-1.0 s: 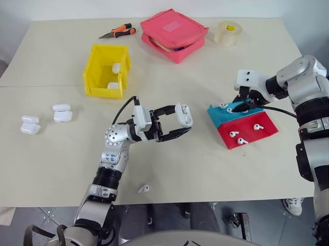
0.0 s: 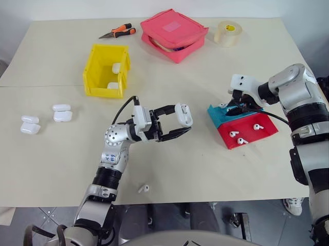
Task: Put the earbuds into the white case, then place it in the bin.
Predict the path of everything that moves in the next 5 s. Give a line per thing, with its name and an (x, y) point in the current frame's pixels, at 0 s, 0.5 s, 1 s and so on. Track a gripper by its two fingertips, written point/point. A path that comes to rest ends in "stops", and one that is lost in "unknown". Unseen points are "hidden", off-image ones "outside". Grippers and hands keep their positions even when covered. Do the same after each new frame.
white earbud charging case: (184, 115) (184, 115) (185, 120) (188, 123) (191, 125) (194, 125) (194, 125) (195, 126) (194, 124) (191, 124) (193, 120)
white earbud: (230, 110) (228, 109) (225, 108) (216, 114) (204, 121) (196, 127) (197, 128) (198, 129) (198, 129) (194, 129) (196, 125)
left gripper: (179, 108)/(191, 128) (179, 108)/(191, 128) (181, 112)/(191, 133) (185, 114)/(194, 137) (189, 116)/(197, 139) (192, 116)/(199, 141) (192, 116)/(199, 139) (193, 117)/(200, 141) (192, 116)/(200, 140) (189, 116)/(196, 138) (193, 111)/(195, 133)
right gripper: (227, 106)/(226, 114) (225, 107)/(225, 112) (225, 106)/(224, 111) (216, 111)/(214, 117) (205, 118)/(203, 123) (197, 124)/(194, 129) (198, 125)/(197, 129) (200, 126)/(198, 131) (201, 123)/(195, 133) (202, 121)/(197, 132) (199, 114)/(198, 117)

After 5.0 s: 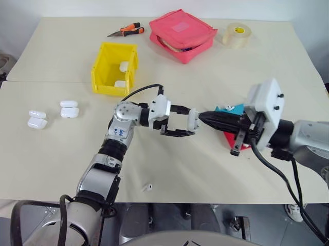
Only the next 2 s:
white earbud charging case: (193, 120) (195, 117) (191, 106) (142, 58) (118, 73)
left gripper: (193, 111)/(195, 133) (194, 107)/(197, 129) (190, 96)/(194, 118) (135, 53)/(152, 68) (108, 60)/(130, 68)
right gripper: (199, 114)/(198, 117) (189, 112)/(188, 115) (215, 108)/(215, 111) (241, 110)/(235, 124) (238, 94)/(228, 119)

